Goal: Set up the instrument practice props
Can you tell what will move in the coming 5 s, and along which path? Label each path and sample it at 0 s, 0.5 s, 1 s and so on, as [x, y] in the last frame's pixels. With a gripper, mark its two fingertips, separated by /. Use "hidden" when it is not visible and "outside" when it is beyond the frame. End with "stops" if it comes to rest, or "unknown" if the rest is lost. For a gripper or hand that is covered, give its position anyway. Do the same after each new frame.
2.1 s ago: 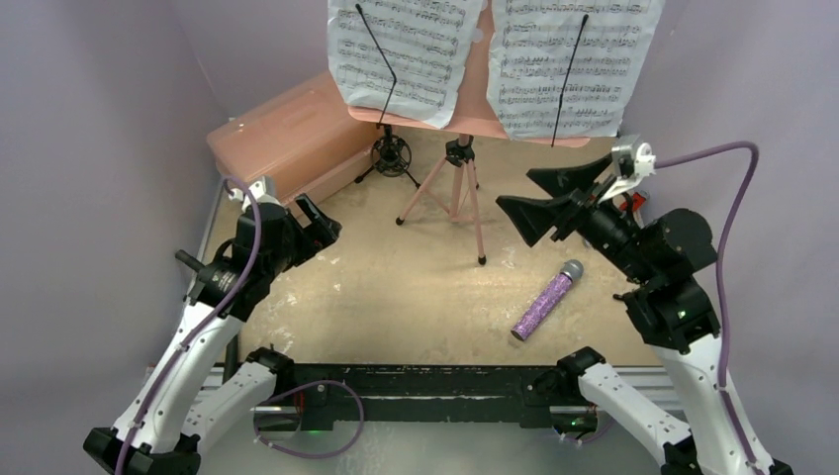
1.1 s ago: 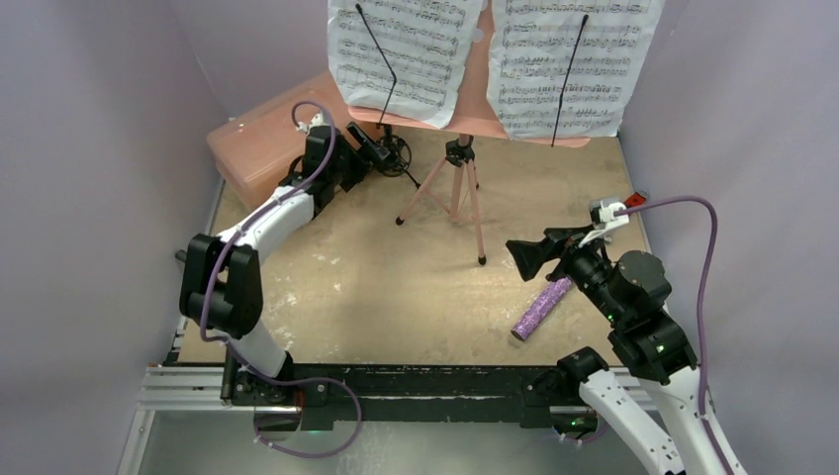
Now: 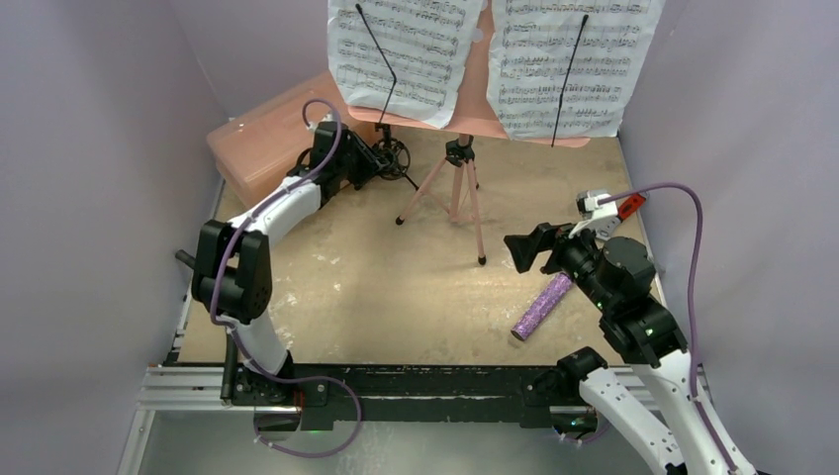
black tripod microphone mount: [389, 159] [368, 167] [356, 180] [354, 205] [368, 233] [373, 239] stops
purple glitter microphone: [547, 300] [547, 300] [547, 300] [547, 300] [547, 300] [547, 300] [547, 300] [547, 299] [547, 297] [546, 287] [537, 261]
left gripper: [362, 138]/[387, 164] [346, 154]/[368, 175] [337, 170]/[357, 191] [333, 197]/[352, 216] [344, 224]/[362, 243] [330, 199]/[364, 236] [322, 186]/[366, 218] [314, 174]/[367, 199] [309, 162]/[369, 182] [316, 162]/[377, 181] [328, 168]/[389, 187]
right gripper: [505, 239]/[543, 226] [497, 239]/[534, 223] [489, 240]/[525, 218] [483, 243]/[517, 213] [484, 252]/[519, 218] [488, 253]/[523, 218] [507, 260]/[538, 244] [528, 267]/[553, 272] [545, 272]/[566, 294] [541, 265]/[560, 280] [528, 249]/[547, 248]

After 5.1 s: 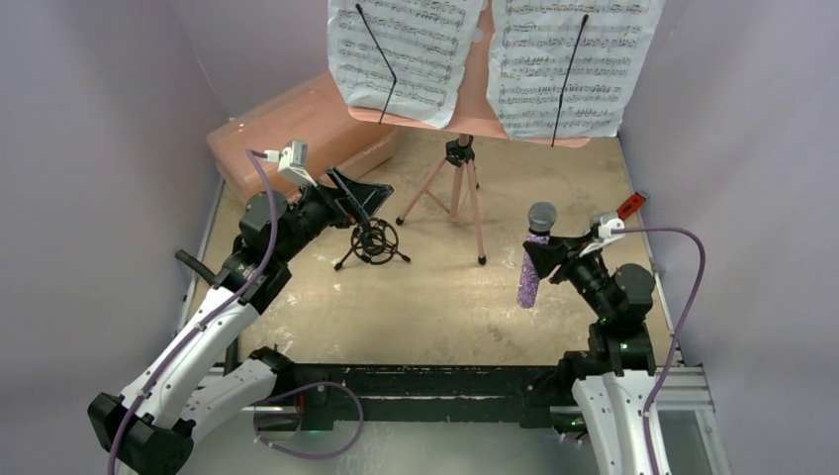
purple glitter microphone: [535, 253] [510, 261] [491, 266] [465, 265] [460, 263] [459, 262] [439, 251] [410, 229] [392, 219] [385, 221] [384, 221]
left gripper: [332, 169]/[392, 189] [377, 190]/[419, 220] [441, 221]/[448, 263] [466, 230]/[467, 277] [473, 236]/[471, 278] [473, 237]/[471, 274] [456, 226]/[459, 263] [422, 203]/[432, 239] [401, 192]/[415, 228] [393, 194]/[408, 230] [391, 195]/[408, 230]
right gripper: [524, 244]/[543, 239] [500, 265]/[519, 245] [484, 279]/[499, 252] [462, 279]/[475, 250] [458, 276]/[470, 248] [458, 276]/[469, 247] [454, 277]/[463, 228] [460, 280]/[472, 231] stops

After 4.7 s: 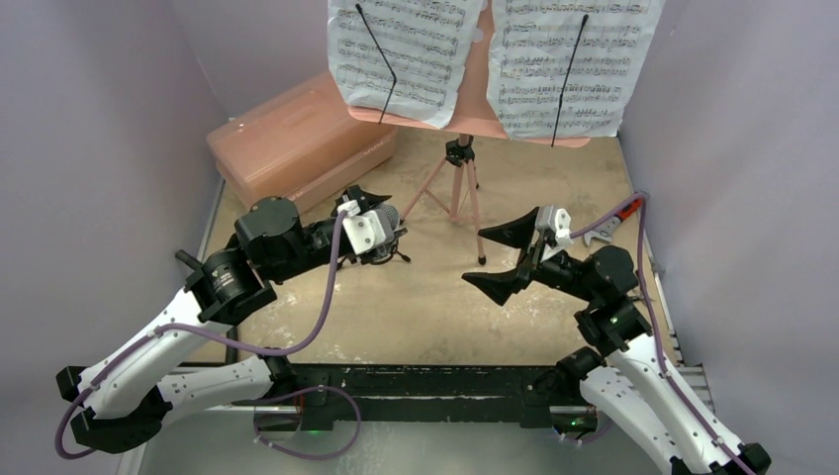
purple glitter microphone: [384, 222] [384, 220] [380, 223] [379, 227] [381, 224] [378, 229] [381, 228] [378, 238] [379, 240] [375, 237] [371, 235]
left gripper: [391, 197]/[406, 231] [392, 194]/[409, 228] [386, 198]/[404, 231] [386, 201]/[403, 234] [388, 198]/[405, 231] [384, 204]/[401, 236] [388, 203]/[406, 235] [384, 215]/[400, 245] [384, 218]/[400, 247] [375, 218]/[395, 245] [365, 217]/[390, 239]

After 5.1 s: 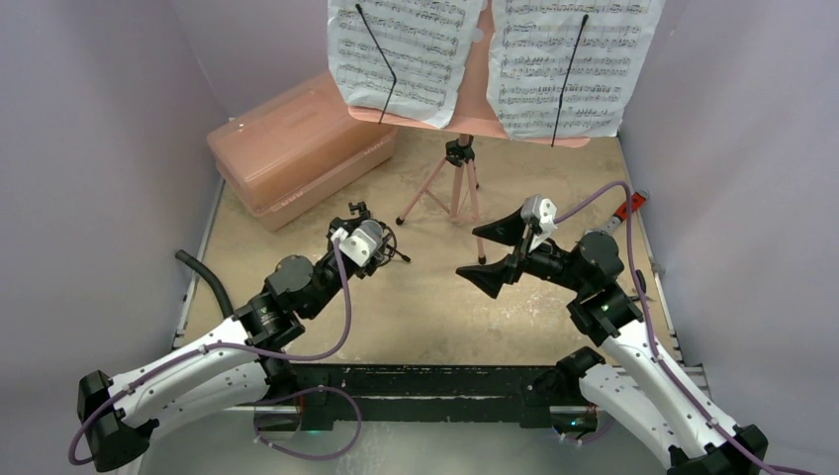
left gripper: [362, 217]/[389, 237] [357, 210]/[389, 231] [345, 203]/[392, 229] [313, 182]/[392, 213] [285, 144]/[354, 157] [240, 151]/[291, 148] [219, 204]/[278, 187] [230, 226]/[294, 213] [246, 239]/[305, 233] [252, 236]/[311, 231] [254, 229]/[314, 227]
right gripper: [456, 270]/[472, 230] [456, 268]/[473, 228] [456, 264]/[474, 225] [453, 260]/[471, 221] [453, 252]/[473, 216] [471, 235]/[499, 214] [507, 220]/[540, 224] [522, 222]/[547, 225] [540, 226]/[566, 232] [543, 223]/[570, 230] [547, 216]/[574, 222]

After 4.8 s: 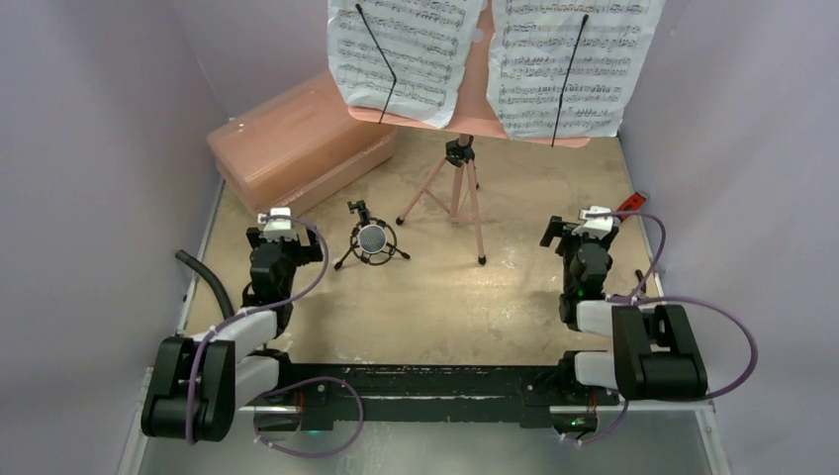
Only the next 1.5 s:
left gripper: [250, 230]/[311, 227] [262, 228]/[320, 228] [266, 219]/[324, 221] [262, 218]/[320, 217]
right gripper: [552, 218]/[578, 224] [536, 211]/[565, 217] [528, 213]/[559, 217] [528, 210]/[558, 215]

